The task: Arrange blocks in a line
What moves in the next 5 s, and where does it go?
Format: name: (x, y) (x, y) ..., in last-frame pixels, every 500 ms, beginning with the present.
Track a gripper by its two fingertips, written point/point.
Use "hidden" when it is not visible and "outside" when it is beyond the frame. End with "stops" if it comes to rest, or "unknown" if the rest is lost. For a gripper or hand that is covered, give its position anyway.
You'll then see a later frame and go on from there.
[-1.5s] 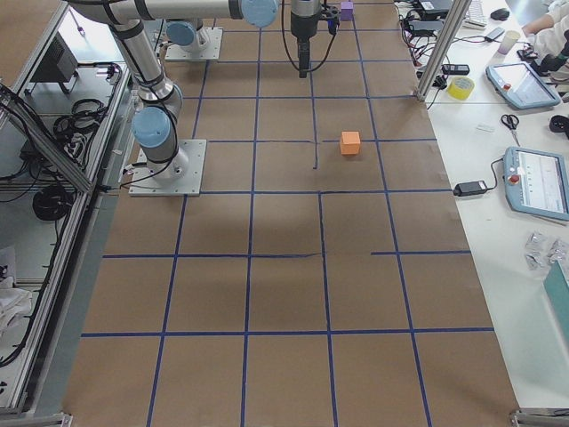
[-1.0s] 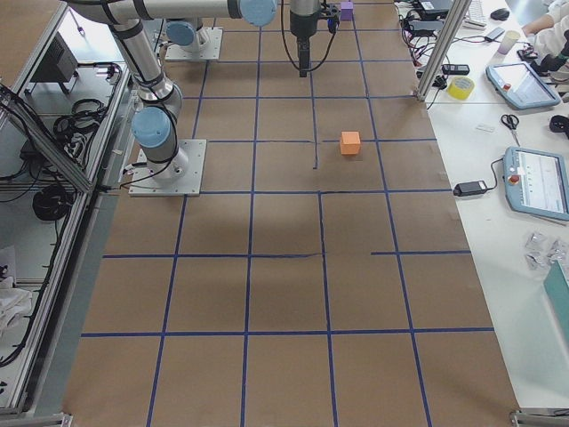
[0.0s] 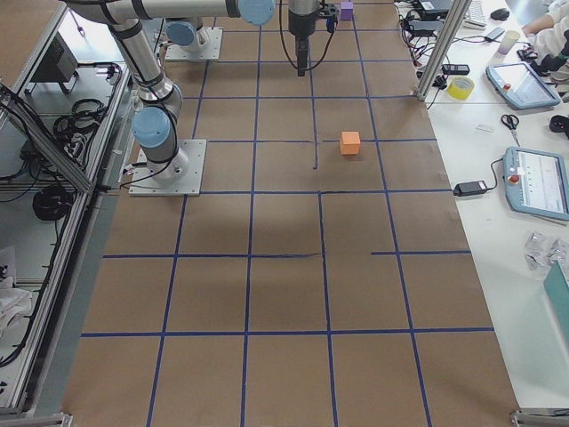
robot's right gripper: (300, 58)/(301, 75) (300, 58)/(301, 76) (300, 58)/(301, 76) (300, 59)/(302, 77) (303, 66)/(304, 84) (319, 82)/(321, 100) (344, 105)/(347, 122) (354, 125)/(357, 142) (357, 130)/(360, 148) (352, 132)/(355, 150) (351, 138)/(353, 151)

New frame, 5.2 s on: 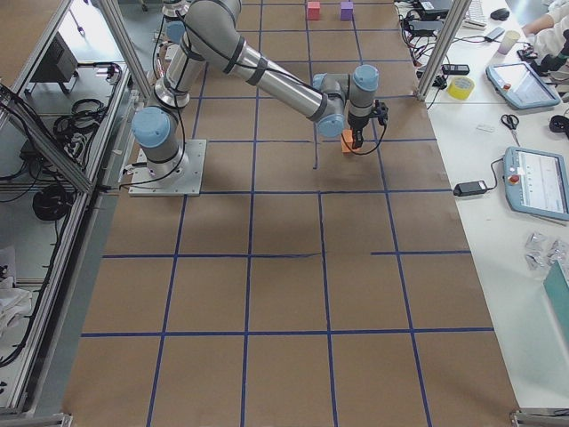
orange block: (351, 141) (352, 121) (346, 98) (340, 86) (337, 84) stops
robot's left gripper: outside outside outside outside outside outside outside outside outside/(318, 7) (327, 18)/(328, 30) (332, 28)/(333, 39)
robot's right gripper: (353, 137)/(354, 148) (353, 107)/(355, 117) (345, 87)/(346, 96) (339, 84)/(341, 92) (336, 83)/(337, 92) (337, 77)/(339, 88) (340, 60)/(342, 75) (336, 49)/(339, 64) (327, 47)/(331, 63) (314, 61)/(318, 77) (310, 65)/(314, 82)

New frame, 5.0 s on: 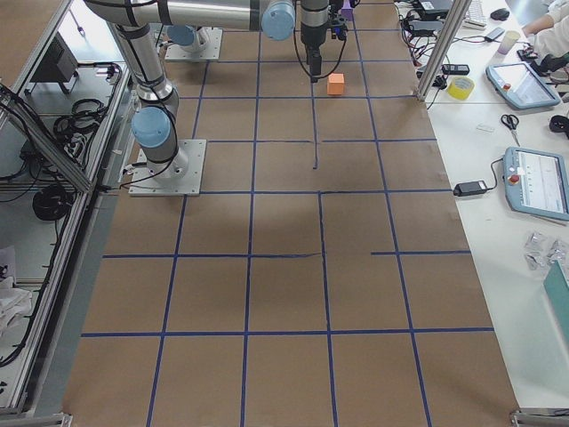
orange block: (335, 84) (335, 84) (335, 84) (335, 84) (335, 84) (335, 84) (336, 82) (338, 79) (337, 55) (335, 26) (334, 8)
robot's left gripper: (331, 28)/(332, 39) (339, 38)/(340, 50) (343, 61)/(344, 74) (343, 69)/(343, 82) (338, 72)/(337, 86) (335, 76)/(335, 90) (335, 79)/(335, 90) (336, 76)/(336, 84) (339, 51)/(341, 59) (335, 25)/(337, 32) (328, 5)/(329, 11)
robot's right gripper: (310, 65)/(314, 82) (309, 63)/(313, 80) (309, 61)/(312, 78) (306, 59)/(310, 76) (305, 56)/(309, 73) (305, 55)/(308, 72) (304, 56)/(307, 73) (302, 56)/(305, 73) stops

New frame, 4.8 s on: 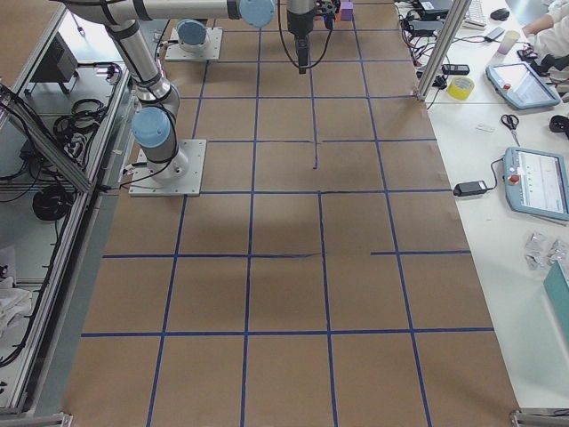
robot's left gripper: (330, 12)/(331, 19) outside/(329, 4) outside/(330, 4) (330, 2)/(329, 8) (330, 3)/(330, 8) (330, 4)/(330, 9) (329, 4)/(329, 10) (328, 9)/(328, 14) (327, 12)/(328, 17) stops

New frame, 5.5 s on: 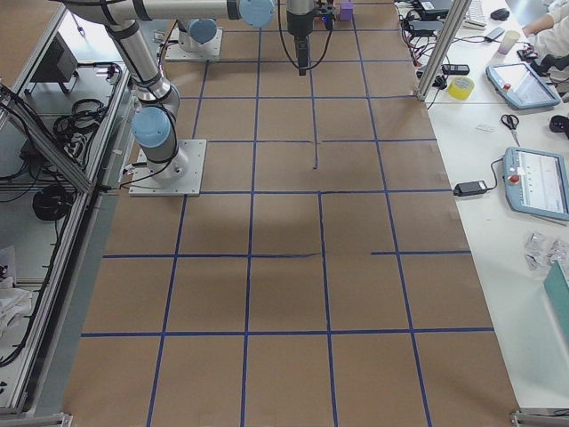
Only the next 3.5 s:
robot's left gripper: (327, 7)/(327, 16) outside outside outside outside outside outside outside

